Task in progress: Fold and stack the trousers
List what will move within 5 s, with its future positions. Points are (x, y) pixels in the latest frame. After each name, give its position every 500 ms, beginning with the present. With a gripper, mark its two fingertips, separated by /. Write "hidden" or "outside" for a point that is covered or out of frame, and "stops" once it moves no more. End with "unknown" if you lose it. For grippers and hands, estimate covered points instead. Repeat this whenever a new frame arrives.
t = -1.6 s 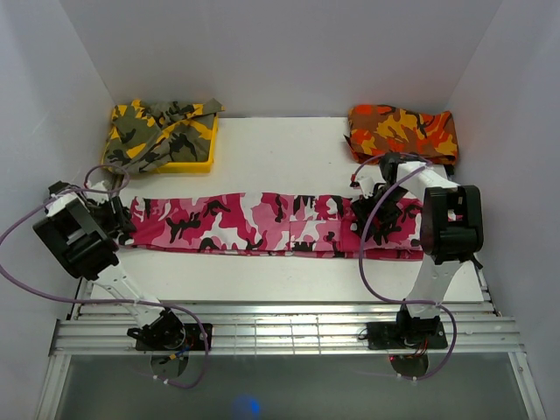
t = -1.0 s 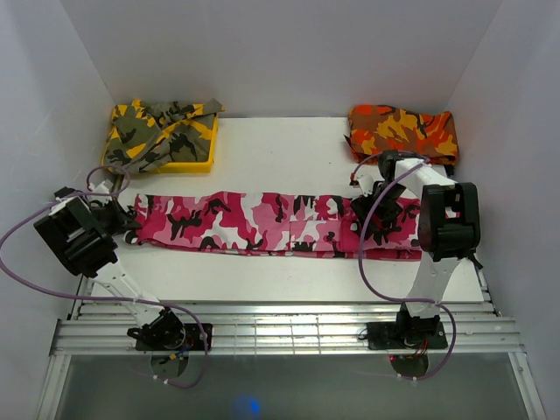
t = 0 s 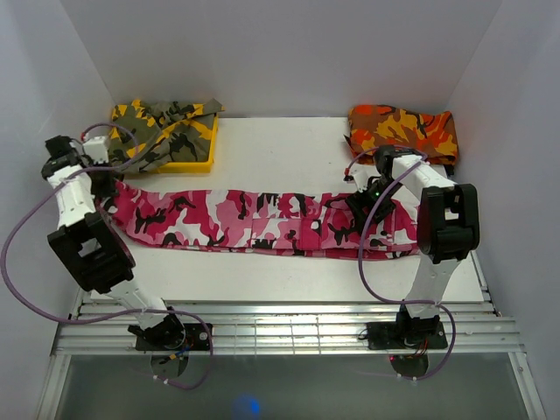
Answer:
pink camouflage trousers: (265, 222) (283, 223) (301, 225) stops
robot's left gripper: (118, 194)/(118, 194) (205, 189)/(205, 189) (258, 211)/(258, 211) (252, 193)/(266, 203) (239, 199)/(250, 204) (243, 205)/(252, 208) (256, 222)/(256, 222) (253, 215)/(271, 229) (252, 221)/(270, 227) (259, 217)/(259, 217) (265, 225)/(276, 230)

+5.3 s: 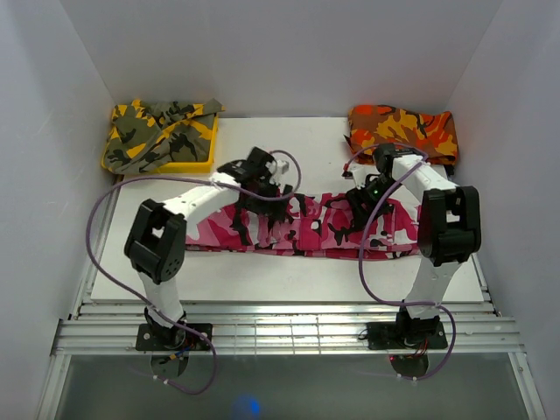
pink camouflage trousers: (304, 224) (304, 224) (304, 224) (304, 224) (300, 224) (280, 222) (280, 224) (280, 224) (260, 221) (237, 216) (267, 217)
robot's left gripper: (258, 211)/(281, 219) (163, 207)/(178, 200) (189, 229)/(193, 221) (193, 229)/(195, 224) (191, 225)/(191, 225) (165, 212)/(171, 209) (162, 228)/(171, 218) (166, 223)/(168, 212) (163, 223)/(163, 223) (137, 181)/(137, 181) (254, 186)/(254, 186)
robot's right gripper: (356, 230)/(367, 223) (362, 228)/(376, 220) (350, 217)/(362, 210) (273, 210)/(278, 204) (261, 229)/(269, 226) (269, 212)/(277, 201) (289, 221)/(298, 212) (332, 213)/(344, 207) (358, 210)/(371, 205) (379, 222)/(392, 218) (350, 230)/(357, 231)

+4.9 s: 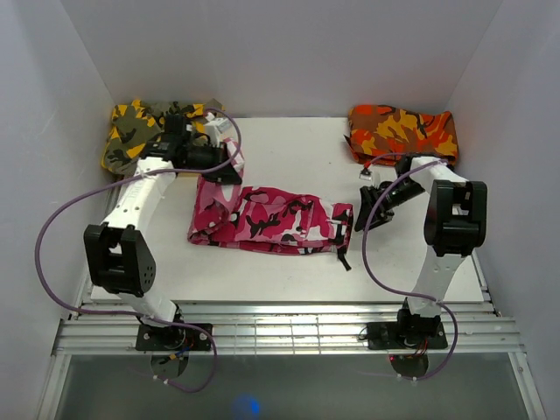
pink camouflage trousers: (265, 216) (281, 224) (289, 229) (289, 229) (292, 228) (295, 229) (296, 230) (299, 227) stops
robot's left gripper: (242, 181)/(242, 181) (302, 222)/(302, 222) (282, 227)/(282, 227) (282, 227)/(282, 227) (298, 204)/(298, 204) (318, 223)/(318, 223) (315, 224)/(315, 224) (344, 212)/(344, 212) (338, 225)/(338, 225) (343, 222)/(343, 222) (344, 223)/(364, 223)
robot's right gripper: (355, 230)/(363, 230) (336, 237)/(337, 237) (369, 232)/(377, 233) (342, 210)/(345, 210) (333, 239)/(335, 240) (335, 231)/(337, 232) (345, 233)/(347, 234) (344, 234)/(346, 235) (360, 220)/(363, 220) (360, 234)/(363, 234) (361, 233)/(364, 234)

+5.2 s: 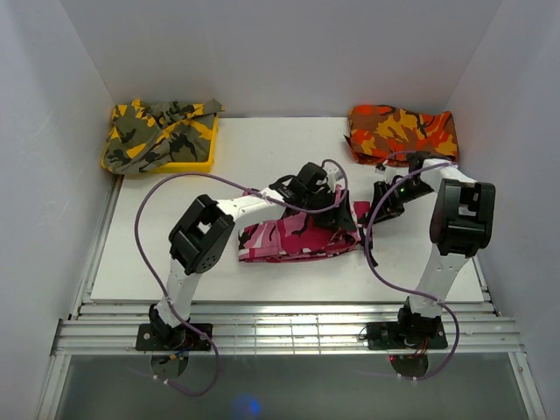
pink camouflage trousers: (301, 225) (301, 224) (301, 224) (303, 224) (303, 224) (303, 224) (307, 224) (310, 223) (313, 223) (316, 220) (316, 219)
robot's left gripper: (339, 229)/(356, 229) (287, 196)/(303, 196) (254, 192)/(270, 190) (254, 203)/(267, 201) (256, 211)/(267, 209) (255, 211)/(267, 208) (255, 210)/(267, 207) (254, 210)/(266, 207) (274, 208)/(278, 207) (283, 206)/(287, 201) (273, 220)/(278, 216)
robot's right gripper: (366, 221)/(371, 222) (349, 196)/(357, 197) (340, 207)/(350, 207) (339, 199)/(350, 199) (338, 190)/(348, 190) (335, 190)/(349, 189) (339, 193)/(339, 193) (357, 194)/(357, 194) (358, 213)/(358, 213) (356, 188)/(369, 188) (334, 216)/(342, 218)

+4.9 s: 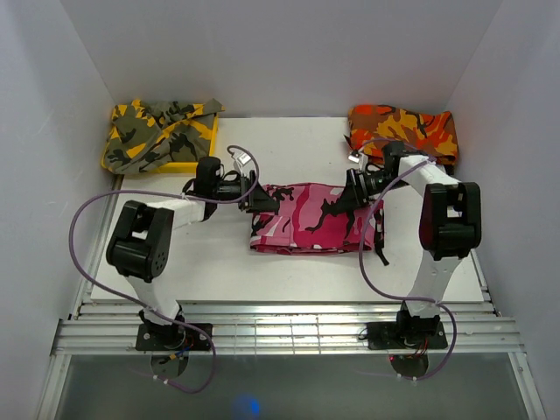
pink camouflage trousers: (316, 220) (316, 217) (316, 216) (314, 215) (311, 214) (309, 213) (309, 213) (309, 212) (308, 211) (305, 210) (303, 209)
robot's left gripper: (275, 210)/(280, 206) (271, 234)/(277, 228) (249, 211)/(261, 208) (281, 187)/(294, 194) (311, 217)/(319, 243) (339, 212)/(346, 238) (329, 212)/(340, 236) (318, 196)/(334, 216) (328, 203)/(343, 226) (335, 218)/(345, 240) (336, 222)/(336, 222)
robot's right gripper: (334, 210)/(342, 210) (336, 218)/(346, 221) (370, 207)/(389, 208) (372, 228)/(389, 239) (368, 217)/(368, 217) (363, 212)/(363, 213) (363, 209)/(364, 210) (363, 209)/(364, 209) (359, 204)/(359, 204) (356, 200)/(356, 200) (354, 189)/(361, 206)

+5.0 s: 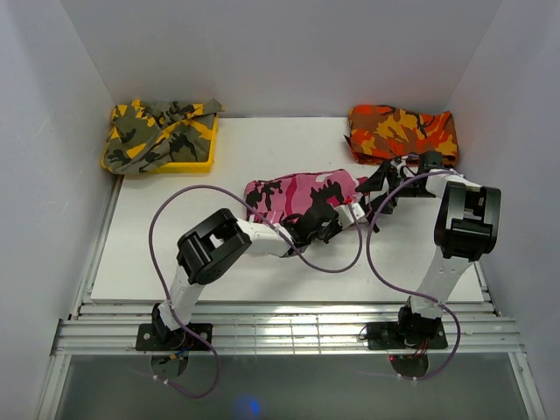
pink camouflage trousers: (303, 209) (300, 208) (300, 207) (299, 207) (299, 207) (299, 207) (299, 207) (298, 208) (296, 209) (299, 184) (312, 140)
robot's left gripper: (337, 222)/(337, 222) (334, 217)/(335, 217) (334, 216)/(335, 217) (334, 217)/(335, 218) (334, 220)/(335, 221) (335, 221)/(335, 223) (334, 220)/(335, 222) (335, 220)/(335, 222) (332, 223)/(333, 225) (304, 198)/(317, 215) (268, 216)/(288, 233)
robot's right gripper: (355, 190)/(363, 206) (363, 202)/(372, 220) (345, 216)/(353, 237) (348, 196)/(353, 215) (349, 189)/(353, 209) (343, 197)/(351, 218) (345, 204)/(356, 224) (341, 204)/(352, 222) (338, 202)/(344, 209) (333, 152)/(334, 153) (337, 113)/(339, 114)

